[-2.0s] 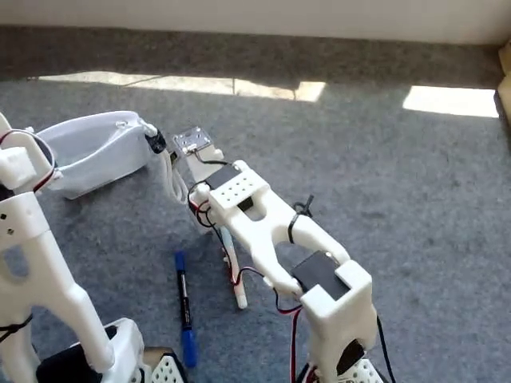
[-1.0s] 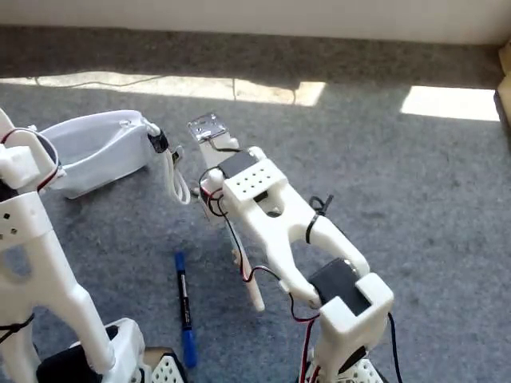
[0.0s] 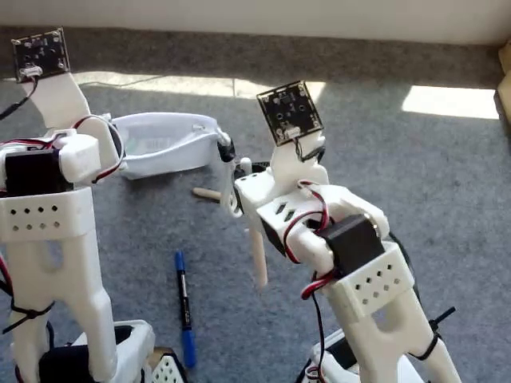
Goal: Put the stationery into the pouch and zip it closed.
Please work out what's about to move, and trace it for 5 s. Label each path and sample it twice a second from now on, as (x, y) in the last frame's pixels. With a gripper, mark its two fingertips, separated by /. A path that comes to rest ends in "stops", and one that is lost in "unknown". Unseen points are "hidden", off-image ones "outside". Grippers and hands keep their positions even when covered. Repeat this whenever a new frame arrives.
translucent white zipper pouch: (164, 144) (164, 144) (164, 144) (164, 144) (164, 144) (164, 144) (164, 144) (136, 146) (115, 151) (98, 157) (84, 162)
white pastel pen: (254, 223) (196, 196) (164, 128) (164, 120) (167, 126) hidden hidden hidden hidden hidden hidden
left gripper: (109, 142)/(115, 145) (109, 142)/(115, 145) (109, 142)/(115, 145) (109, 142)/(115, 145) (109, 142)/(115, 145) (109, 142)/(115, 145) (109, 142)/(115, 145) (83, 146)/(89, 149) (63, 154)/(70, 157) (47, 163)/(53, 167) (34, 171)/(40, 174)
right gripper: (240, 171)/(252, 166) (176, 148)/(193, 140) (152, 85)/(175, 75) (141, 90)/(156, 78) (141, 106)/(153, 94) (152, 116)/(171, 93) (177, 131)/(197, 108) (217, 140)/(240, 125) (220, 157)/(242, 143) (212, 176)/(233, 161) (205, 195)/(224, 180)

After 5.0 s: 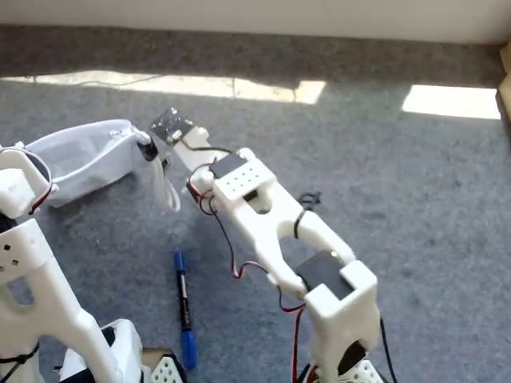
translucent white zipper pouch: (84, 162) (84, 162) (84, 162) (113, 155) (138, 151) (163, 148) (172, 147) (172, 147) (172, 147) (173, 151) (173, 152)
beige pencil-shaped pen: hidden hidden (242, 213) (270, 212) (271, 214) (266, 217) (244, 189) (201, 133) (169, 110) (179, 116) (190, 143)
left gripper: (34, 171)/(40, 174) (34, 171)/(40, 174) (34, 171)/(40, 174) (62, 161)/(69, 164) (87, 155)/(93, 158) (110, 150)/(117, 153) (120, 148)/(126, 151) stops
right gripper: (205, 195)/(224, 180) (209, 203)/(226, 188) (212, 201)/(220, 193) (242, 182)/(251, 175) (242, 176)/(253, 170) (235, 173)/(249, 168) (212, 155)/(229, 148) (179, 114)/(201, 105) (146, 88)/(166, 79) (156, 93)/(173, 85) (167, 118)/(188, 101)

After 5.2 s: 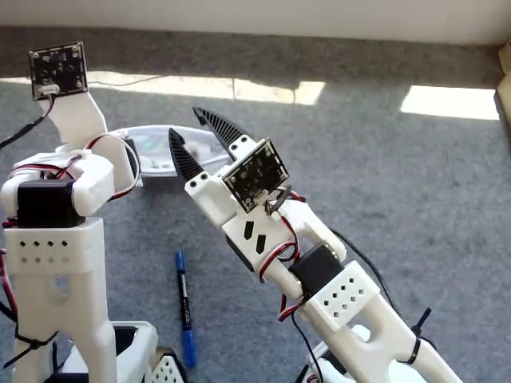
translucent white zipper pouch: (173, 152) (173, 152) (156, 152) (134, 154) (113, 156) (103, 157) (101, 158) (101, 158) (101, 158) (101, 158) (110, 156)
blue and black marker: (184, 309) (184, 309) (184, 309) (184, 309) (184, 309) (184, 309) (185, 309) (196, 309) (232, 304) (238, 306) (248, 316)
left gripper: (121, 150)/(128, 153) (121, 150)/(128, 153) (101, 149)/(108, 152) (82, 154)/(88, 157) (62, 159)/(69, 162) (53, 162)/(59, 165) (51, 164)/(57, 167) (51, 164)/(57, 167) (51, 164)/(57, 167) (51, 164)/(57, 167) (60, 161)/(67, 165)
right gripper: (170, 128)/(193, 108) (184, 144)/(211, 120) (203, 176)/(228, 155) (191, 211)/(216, 194) (179, 246)/(204, 233) (173, 265)/(197, 255) (172, 272)/(192, 265) (178, 274)/(189, 269) (205, 272)/(215, 266) (208, 276)/(218, 269) (217, 285)/(227, 278)

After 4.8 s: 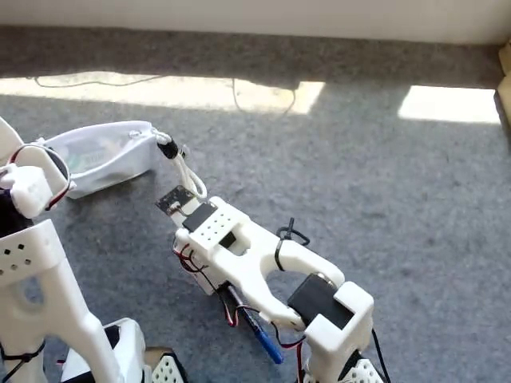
translucent white zipper pouch: (101, 158) (125, 152) (167, 150) (173, 151) stops
blue and black marker: (246, 315) (251, 318) (240, 302) (209, 245) (177, 186) (194, 121) (200, 112) (197, 137) hidden hidden hidden
left gripper: (51, 164)/(57, 167) (74, 158)/(81, 161) (114, 149)/(121, 152) (120, 150)/(127, 153) stops
right gripper: (216, 285)/(226, 278) (218, 284)/(228, 278) (207, 263)/(217, 257) (186, 210)/(201, 203) (163, 155)/(183, 148) (193, 93)/(217, 89) (194, 84)/(216, 78) (183, 116)/(200, 101) (184, 131)/(208, 106) (209, 148)/(232, 123) (219, 168)/(243, 145)

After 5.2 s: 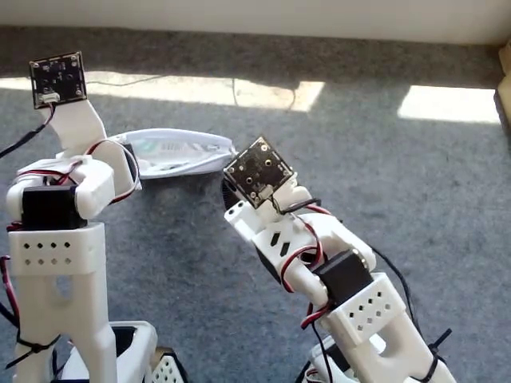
translucent white zipper pouch: (175, 153) (175, 153) (175, 155) (176, 159) (177, 163) (209, 167) (240, 171) (271, 176) (309, 191) (316, 190) (320, 182)
white pastel pen: (175, 165) (175, 165) (174, 165) (173, 166) (172, 166) hidden hidden hidden (297, 194) (300, 189) (304, 181)
beige pencil-shaped pen: hidden hidden hidden hidden (174, 172) hidden hidden hidden hidden (285, 186) (289, 180)
blue and black marker: hidden hidden hidden hidden (188, 172) hidden hidden hidden hidden (276, 192) (281, 187)
left gripper: (121, 153)/(128, 156) (121, 153)/(128, 156) (122, 154)/(128, 157) (123, 154)/(130, 157) (125, 155)/(131, 158) (178, 153)/(184, 157) (231, 151)/(237, 156) (284, 149)/(290, 155) (291, 143)/(315, 165) (242, 135)/(268, 158) (238, 163)/(257, 197)
right gripper: (224, 176)/(247, 154) (225, 173)/(239, 160) (229, 177)/(239, 170) (233, 186)/(243, 178) (236, 194)/(246, 187) (249, 214)/(259, 207) (262, 234)/(273, 228) (275, 255)/(286, 249) (275, 255)/(286, 249) (283, 256)/(293, 250) (291, 240)/(302, 235)

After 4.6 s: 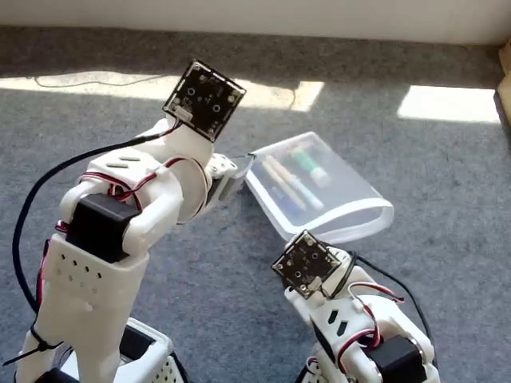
translucent white zipper pouch: (316, 189) (321, 180) (321, 180) (321, 179) (321, 179) (322, 180) (323, 180) (323, 176) (323, 172) (309, 180) (295, 190)
white pastel pen: (301, 188) (305, 180) (305, 178) (305, 177) (305, 177) (306, 179) (307, 180) (306, 177) (305, 173) (291, 181) (277, 189)
beige pencil-shaped pen: (285, 186) (290, 179) (289, 178) (288, 177) (288, 176) (290, 179) (291, 180) (290, 177) (289, 175) (275, 182) (262, 191)
blue and black marker: (276, 192) (282, 185) (281, 184) (281, 183) (281, 183) (282, 185) (283, 185) (282, 183) (282, 180) (267, 188) (253, 195)
left gripper: (230, 133)/(255, 156) (240, 170)/(258, 207) (243, 181)/(267, 217) (247, 192)/(277, 227) (262, 199)/(287, 239) (277, 197)/(299, 236) (286, 199)/(306, 235) (293, 200)/(304, 227) (299, 201)/(302, 216) (281, 210)/(283, 223) (263, 217)/(267, 233)
right gripper: (284, 257)/(295, 250) (292, 236)/(303, 231) (292, 235)/(303, 230) (291, 234)/(303, 229) (291, 234)/(303, 229) (295, 238)/(306, 233) stops

